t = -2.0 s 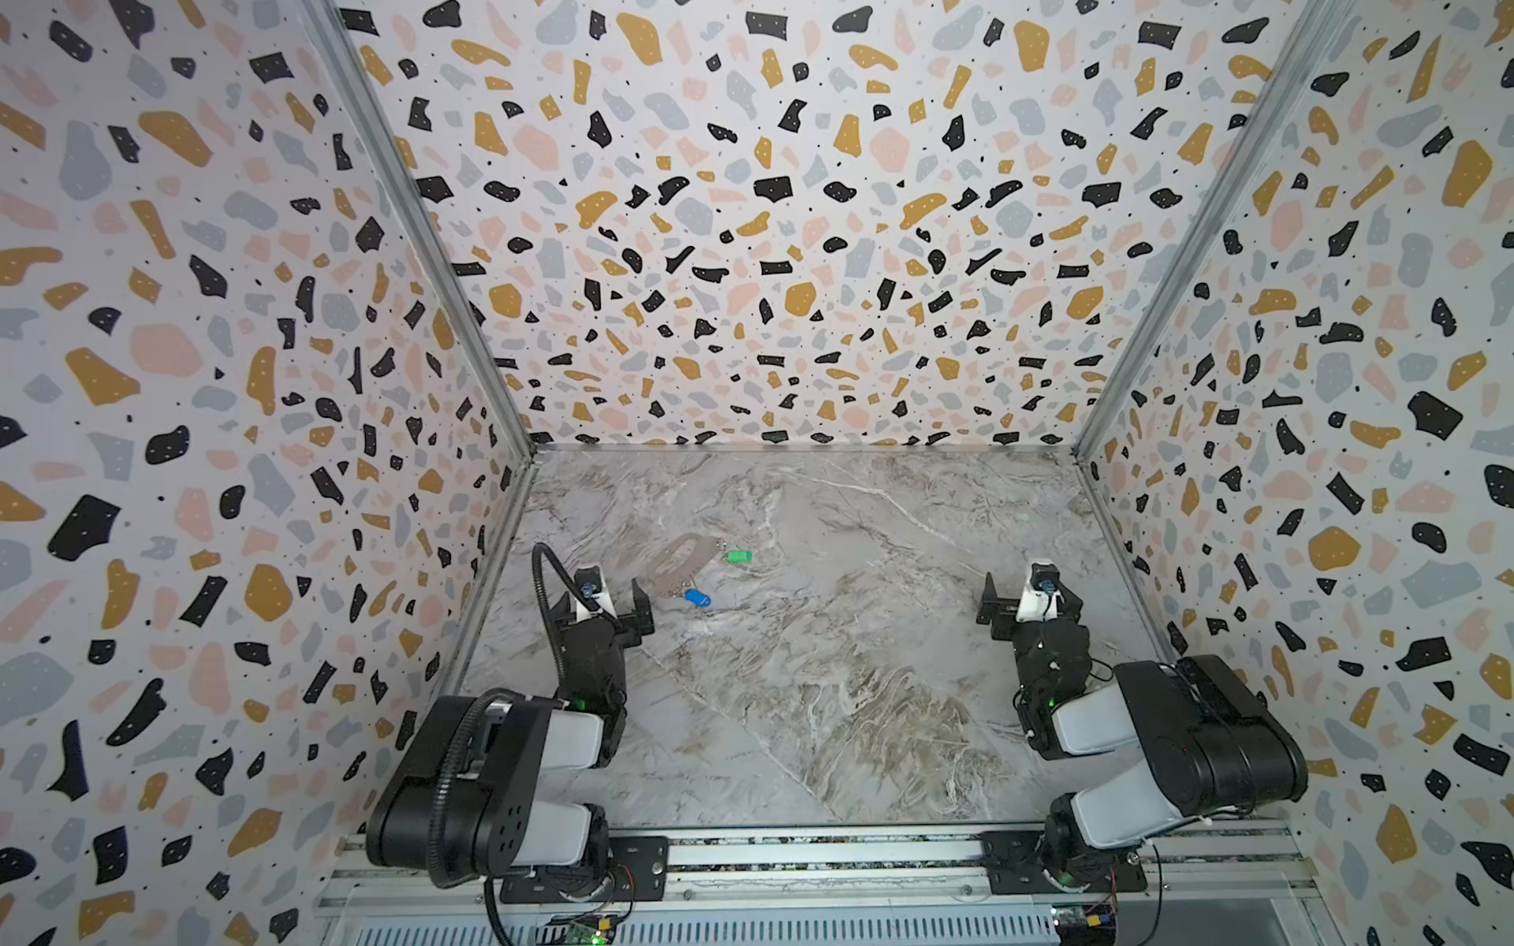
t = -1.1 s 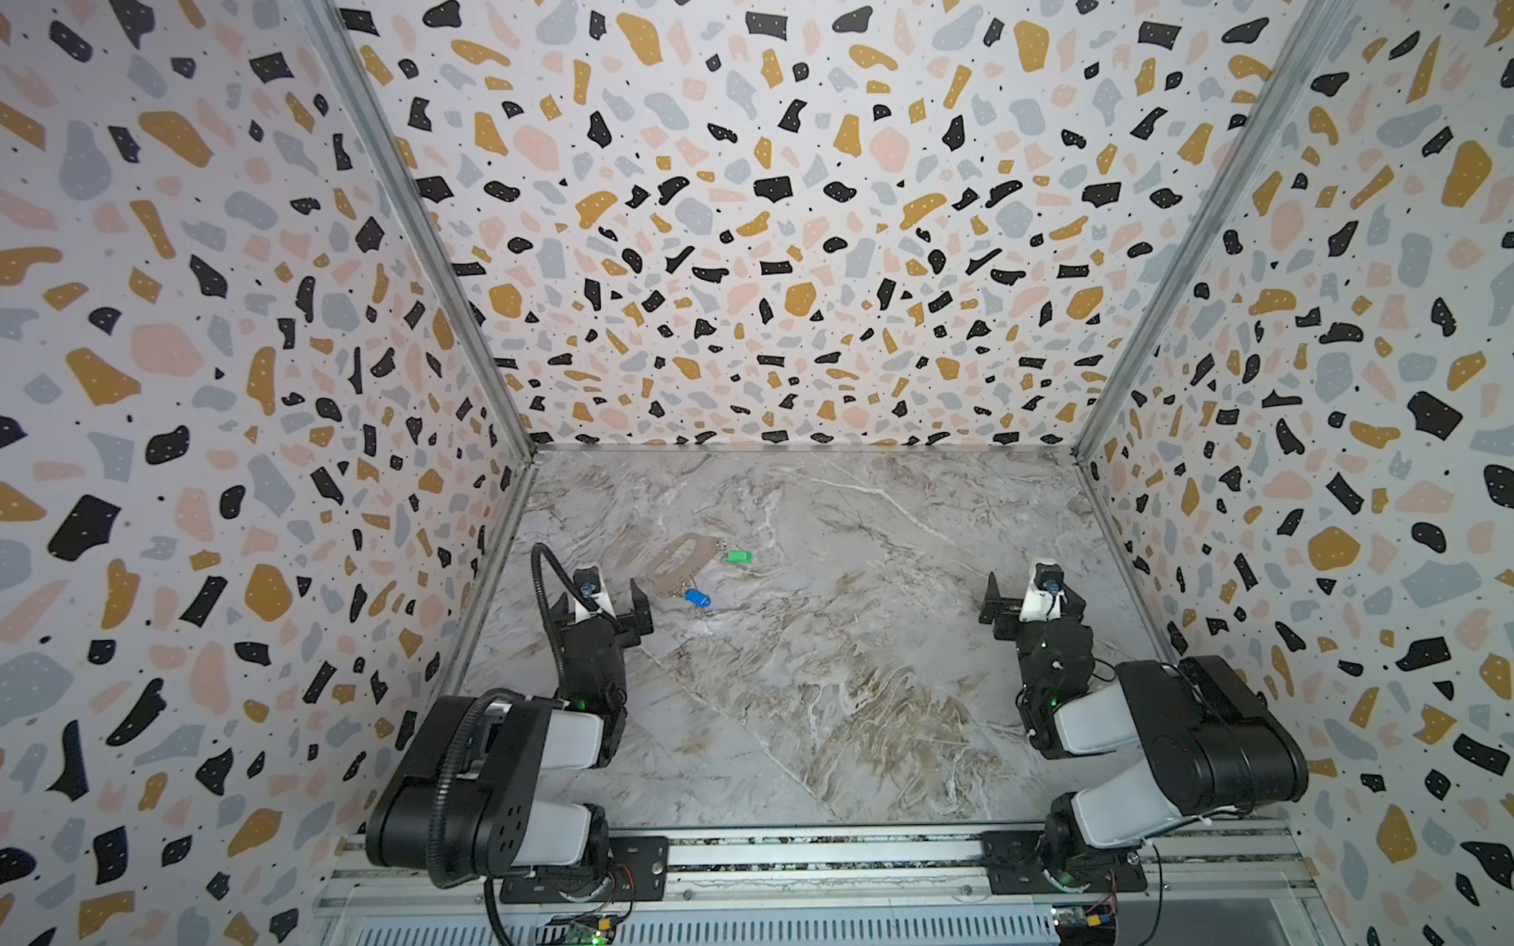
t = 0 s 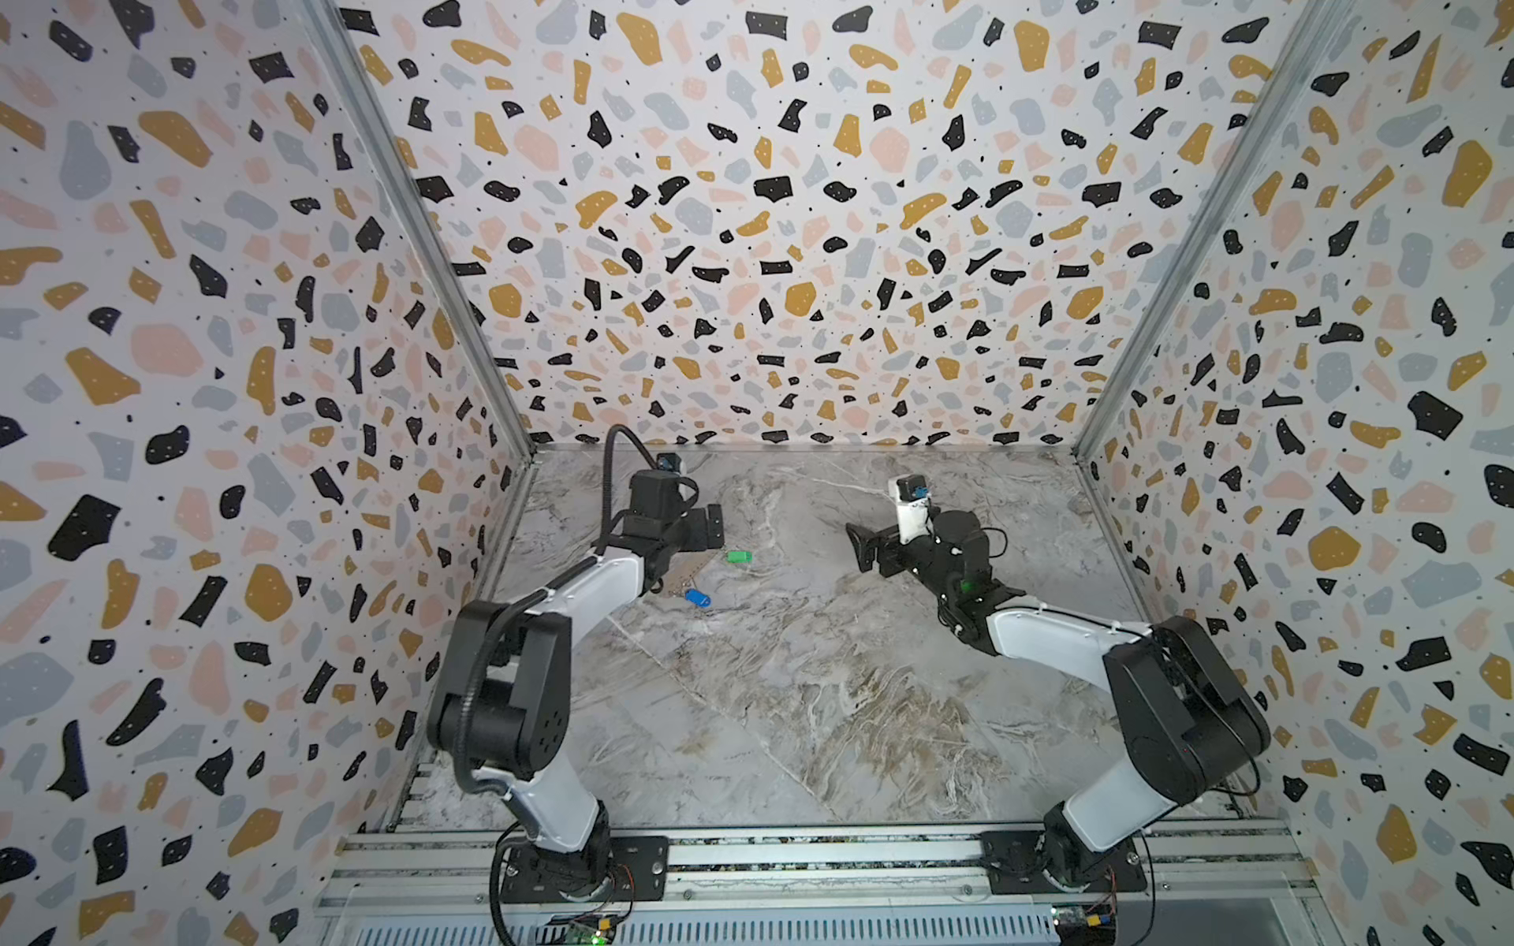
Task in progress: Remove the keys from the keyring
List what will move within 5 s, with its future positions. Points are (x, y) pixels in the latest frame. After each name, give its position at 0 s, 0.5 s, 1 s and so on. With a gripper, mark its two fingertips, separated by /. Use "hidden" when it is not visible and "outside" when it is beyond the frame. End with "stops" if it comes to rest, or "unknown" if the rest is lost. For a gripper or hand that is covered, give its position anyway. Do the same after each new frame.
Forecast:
metal keyring plate: (679, 565) (679, 565) (679, 565) (681, 570) (681, 570) hidden (698, 613) stops
key with blue tag: (696, 596) (696, 596) (696, 596) (702, 600) (703, 601) hidden hidden hidden hidden (731, 620) (731, 620)
robot's left gripper: (662, 519)/(716, 517) (682, 549)/(732, 545) (687, 560)/(737, 555) (688, 554)/(739, 550) (670, 554)/(721, 553) (669, 593)/(721, 585) (688, 633)/(738, 617) (682, 563)/(738, 553) (682, 567)/(707, 569) (695, 571)/(707, 572) (701, 574)/(708, 575)
robot's right gripper: (851, 521)/(900, 506) (814, 558)/(855, 541) (805, 570)/(845, 552) (796, 566)/(835, 549) (792, 573)/(830, 555) (789, 578)/(826, 558) (789, 585)/(824, 563) (782, 534)/(813, 505) (788, 555)/(808, 534) (793, 564)/(808, 548) (794, 561)/(807, 547)

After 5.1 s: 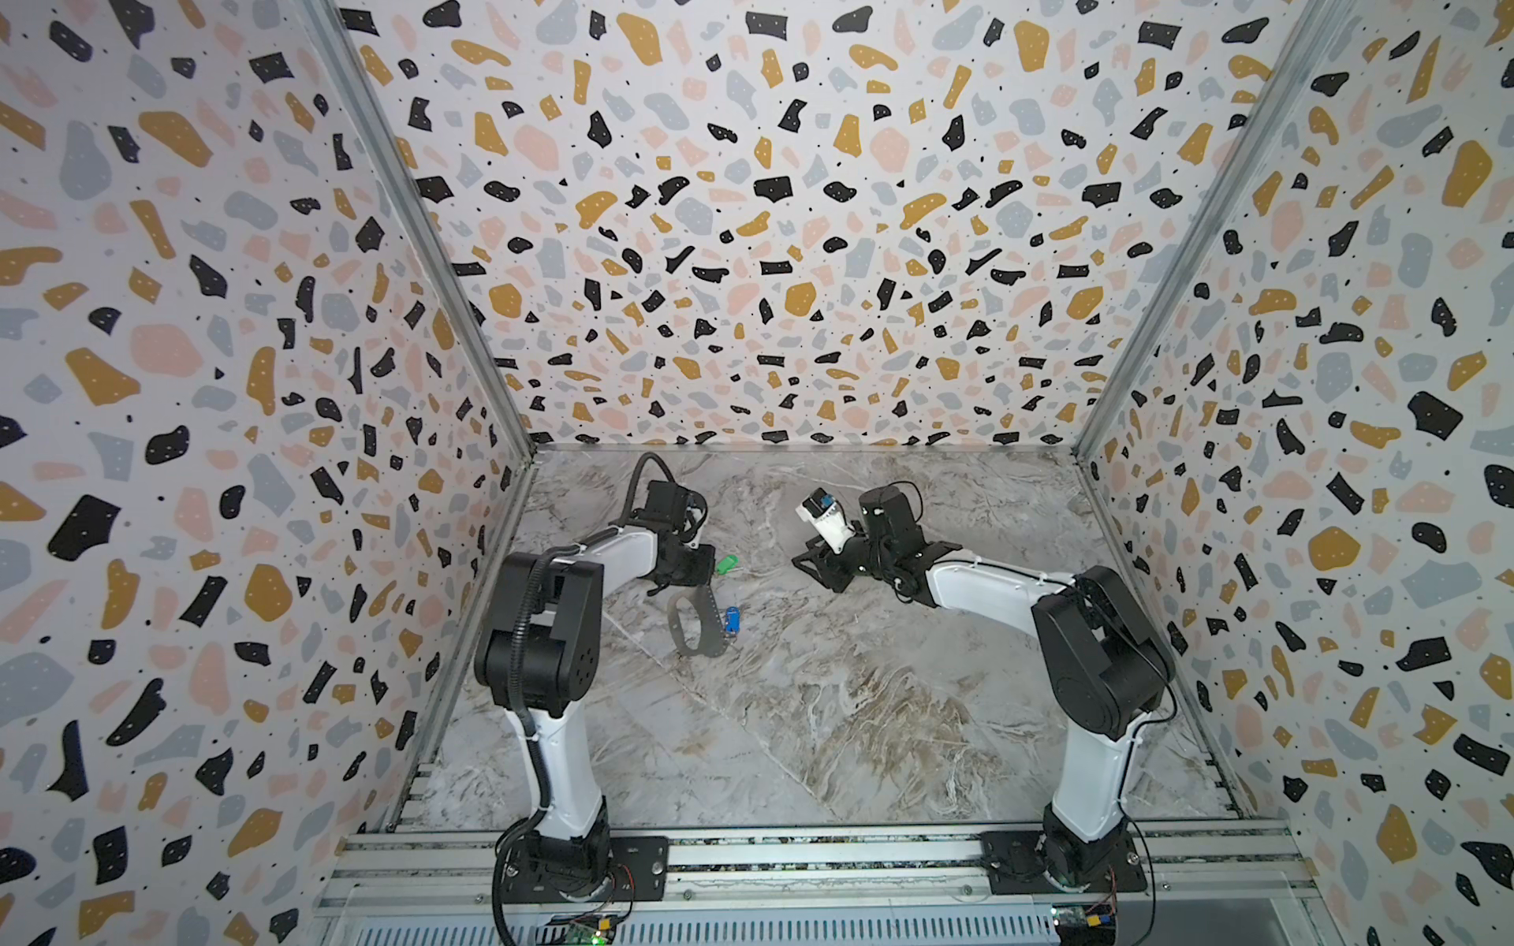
metal keyring plate: (698, 617) (698, 617) (698, 617) (698, 617) (698, 617) (711, 605) (776, 542) (830, 570) (838, 586) (839, 590) (852, 585)
key with green tag: (726, 563) (726, 563) (726, 563) (726, 563) (726, 563) (737, 558) (788, 532) (840, 557) (854, 572) stops
key with blue tag: (731, 620) (731, 620) (731, 620) (731, 620) (731, 620) (738, 613) (774, 579) (830, 622) hidden (826, 653) (873, 617)
robot's left gripper: (701, 574)/(707, 575) (704, 575)/(709, 576) (702, 582)/(710, 582) (704, 576)/(713, 577) (708, 576)/(709, 576) (710, 572)/(710, 572) (778, 527)/(778, 527) (837, 521)/(837, 522) (853, 548)/(853, 549) stops
robot's right gripper: (793, 558)/(805, 544) (793, 558)/(804, 546) (791, 559)/(803, 547) (789, 560)/(800, 548) (790, 560)/(800, 549) (791, 561)/(801, 550) (843, 535)/(852, 520) (875, 535)/(883, 516) (882, 563)/(886, 545) (870, 570)/(872, 556) (864, 571)/(865, 558)

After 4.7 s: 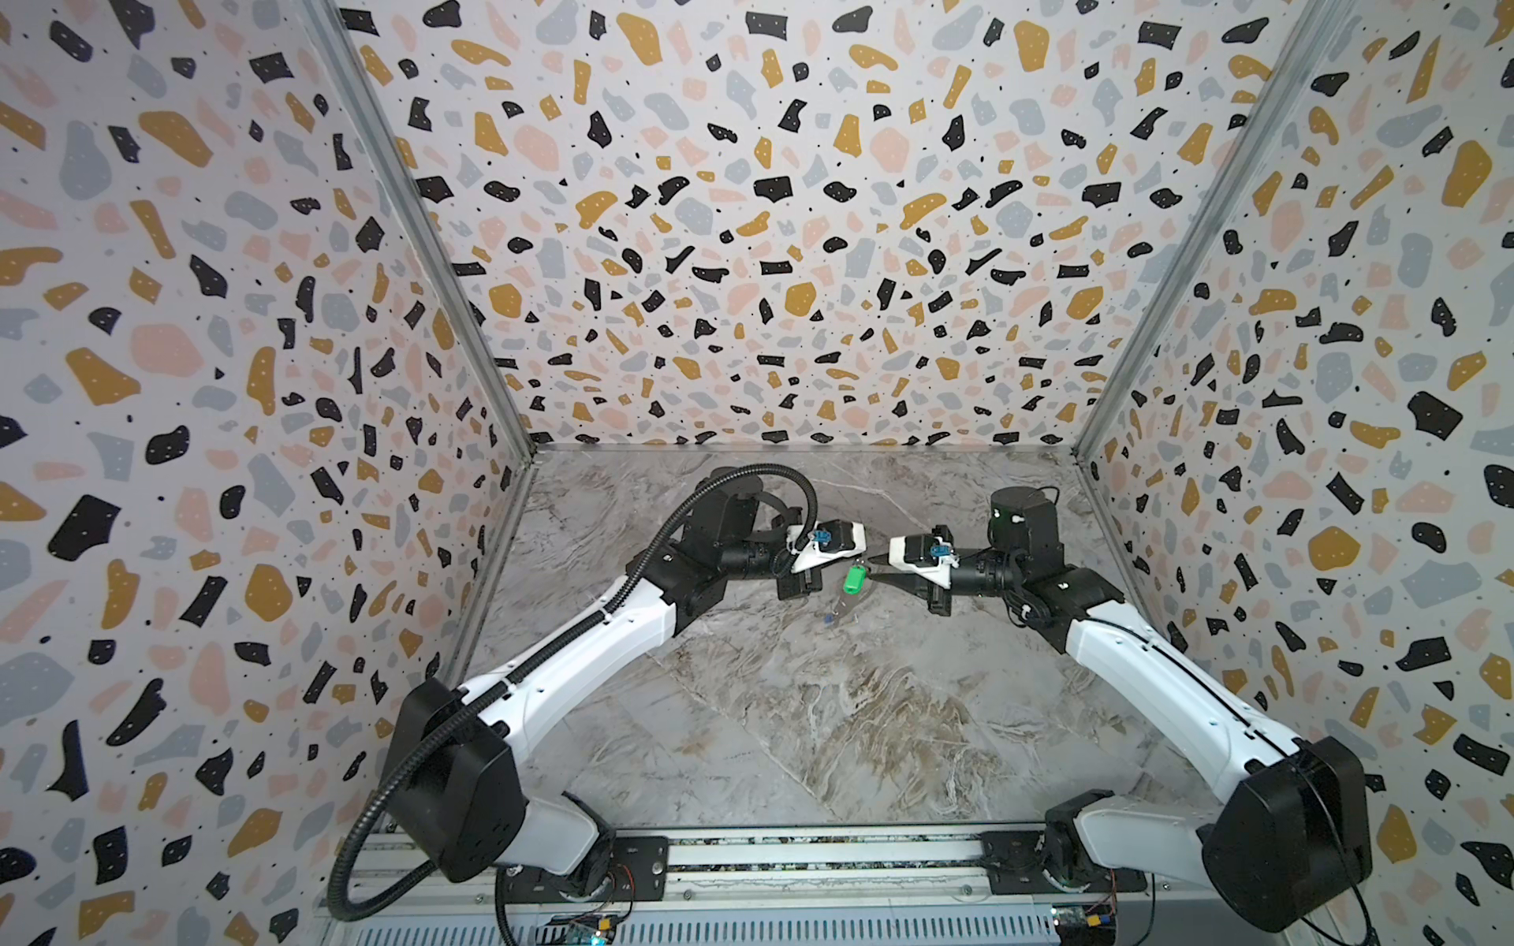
key with blue tag: hidden (873, 617) (860, 638) (861, 637) (868, 629) hidden hidden hidden (859, 660) (836, 641) (831, 637)
robot's left gripper: (858, 553)/(858, 554) (857, 551)/(857, 552) (856, 557)/(856, 558) (858, 557)/(858, 557) (858, 559)/(858, 560) (832, 533)/(839, 558) (835, 541)/(841, 560) (847, 552)/(850, 564) stops
robot's right gripper: (866, 573)/(867, 560) (864, 567)/(867, 552) (865, 559)/(868, 542) (862, 559)/(863, 547) (858, 558)/(858, 558) (858, 560)/(858, 560) (857, 558)/(857, 557) (857, 557)/(857, 557) (857, 558)/(857, 558) (875, 552)/(880, 532) (870, 559)/(873, 543)

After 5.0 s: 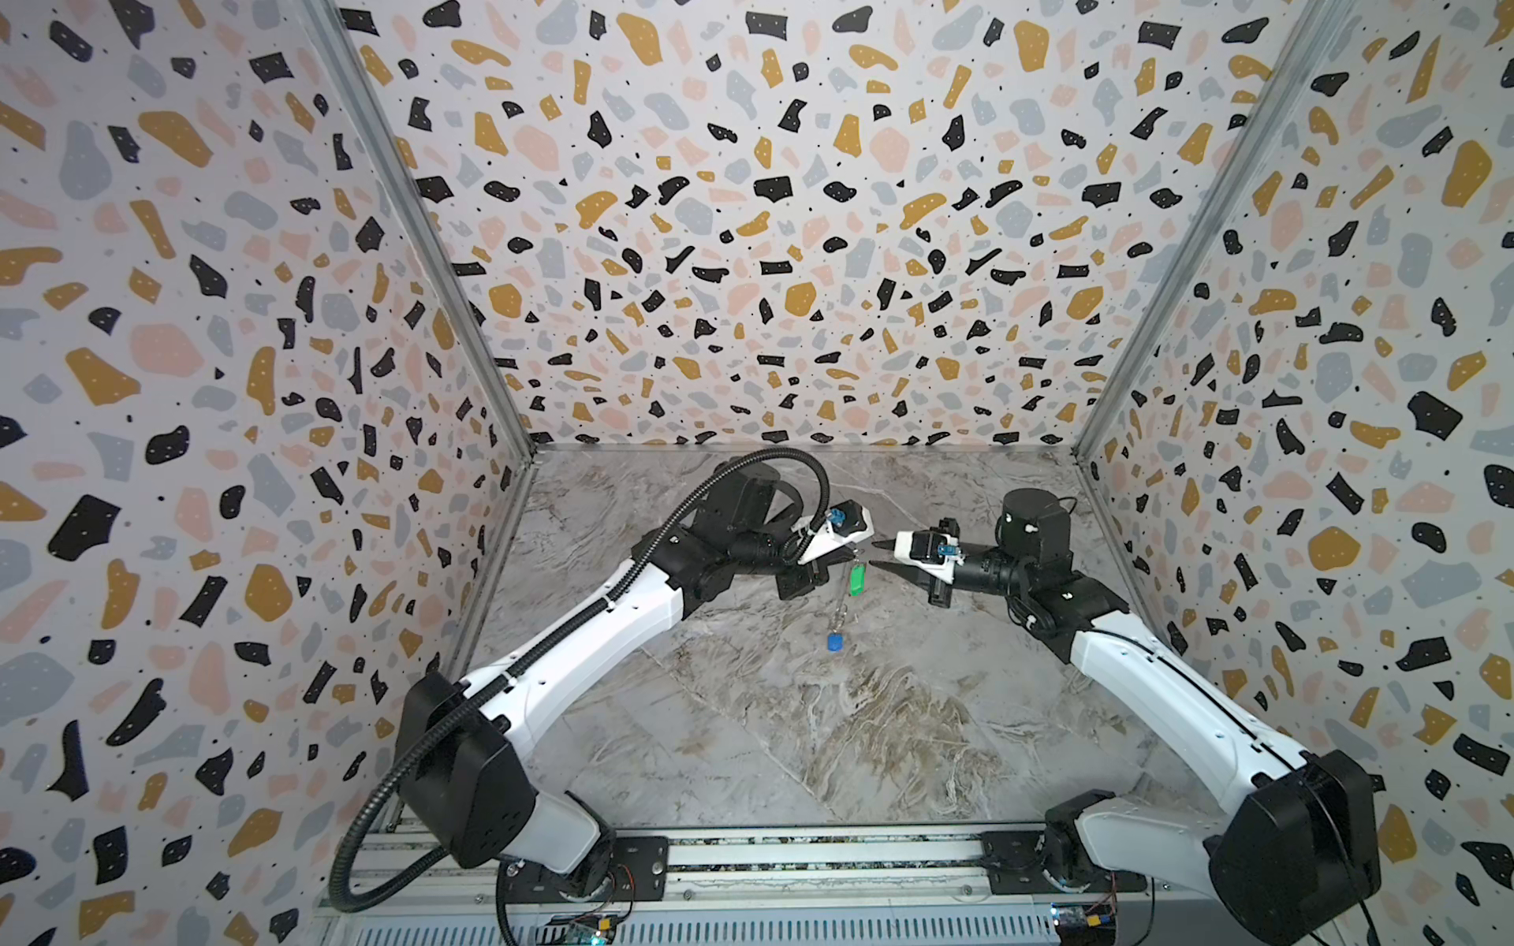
key with blue tag: (835, 641) (828, 646) (866, 664) (860, 665) (832, 644) (820, 653) (840, 661) (847, 650) hidden (854, 636) (849, 644)

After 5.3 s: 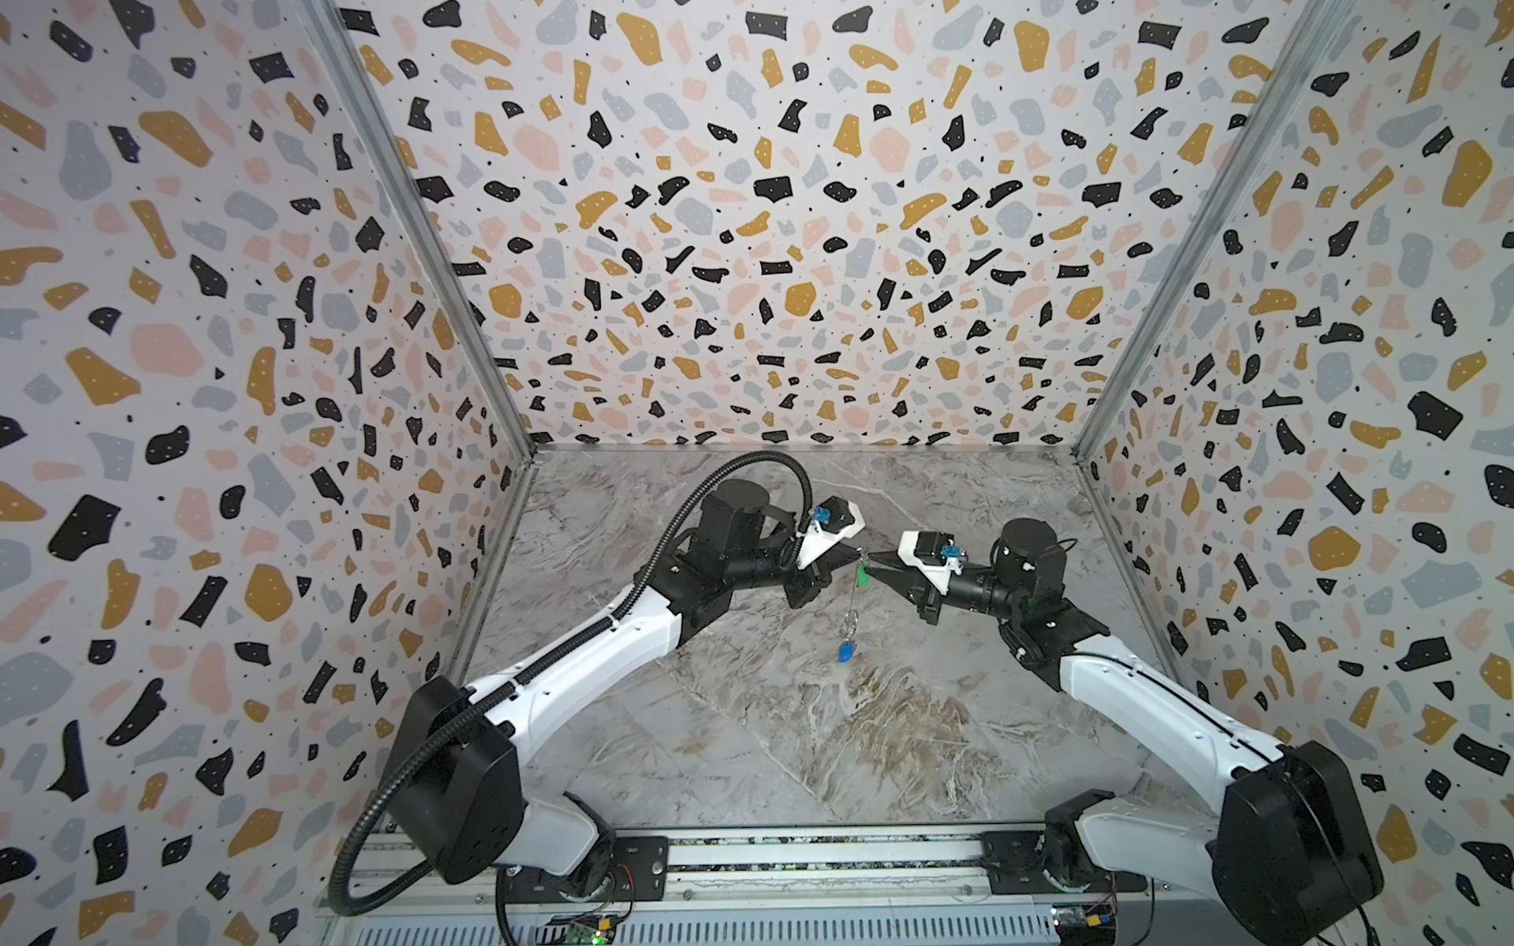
key with green tag: (863, 575) (861, 565) hidden hidden hidden hidden hidden hidden (873, 534) hidden hidden
key with blue tag: (845, 650) (840, 643) (854, 640) (855, 645) (856, 644) hidden hidden (850, 621) (866, 617) stops
robot's right gripper: (864, 568)/(867, 556) (859, 569)/(863, 557) (861, 557)/(864, 549) (862, 555)/(864, 550) (861, 552)/(861, 552) (861, 539)/(862, 539) (866, 530)/(866, 530) stops

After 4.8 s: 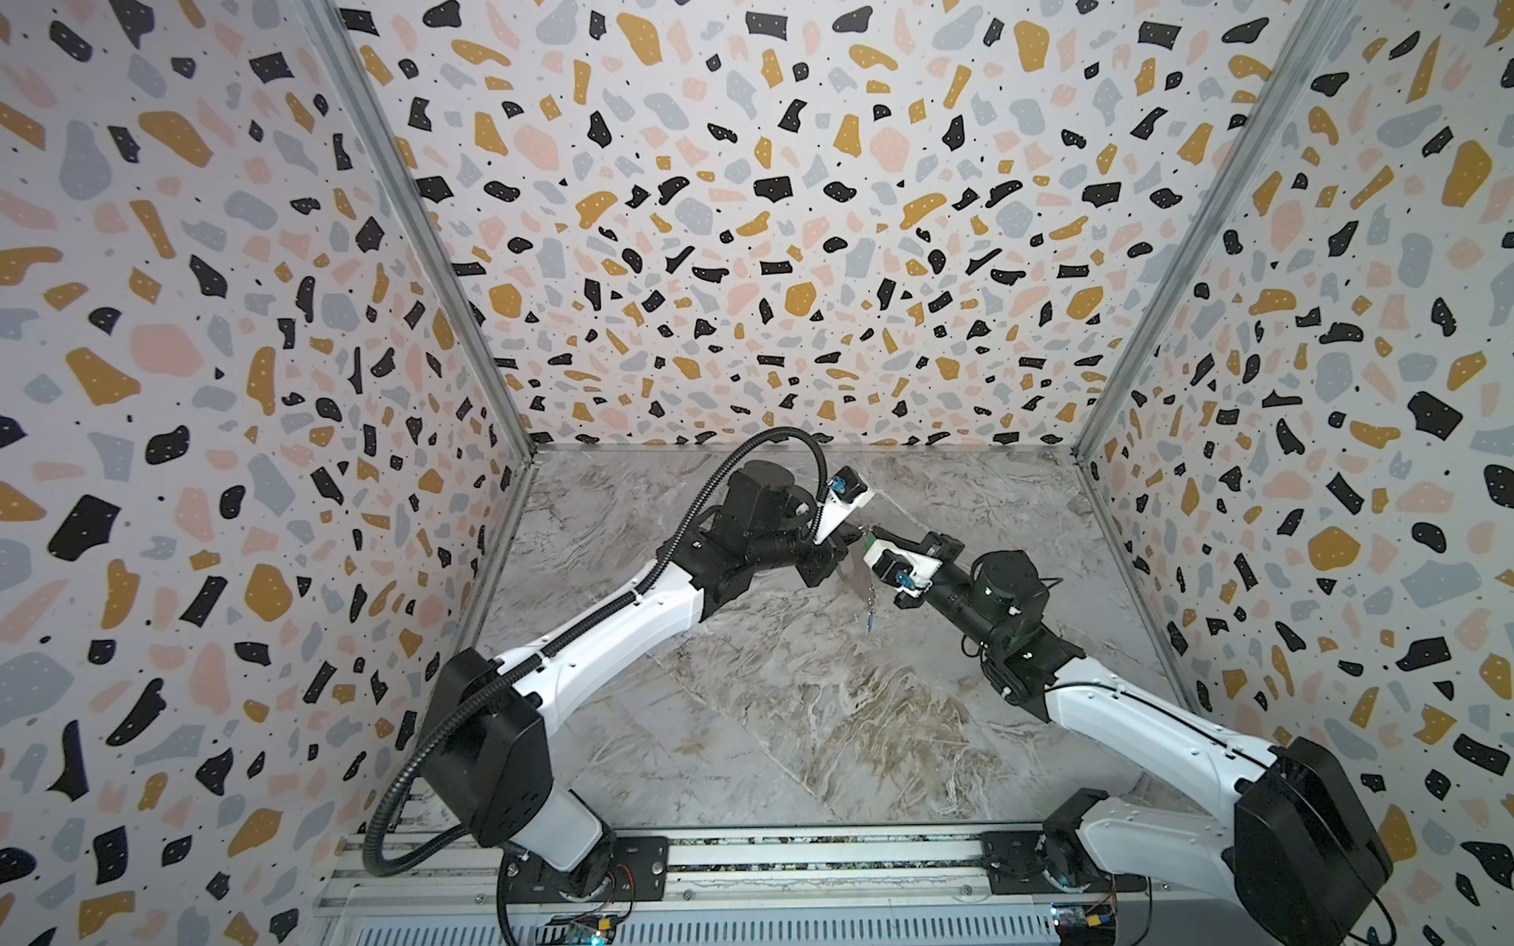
key with blue tag: (871, 622) (864, 626) (857, 630) (831, 622) (833, 632) (845, 638) (845, 630) (832, 635) (837, 630) stops

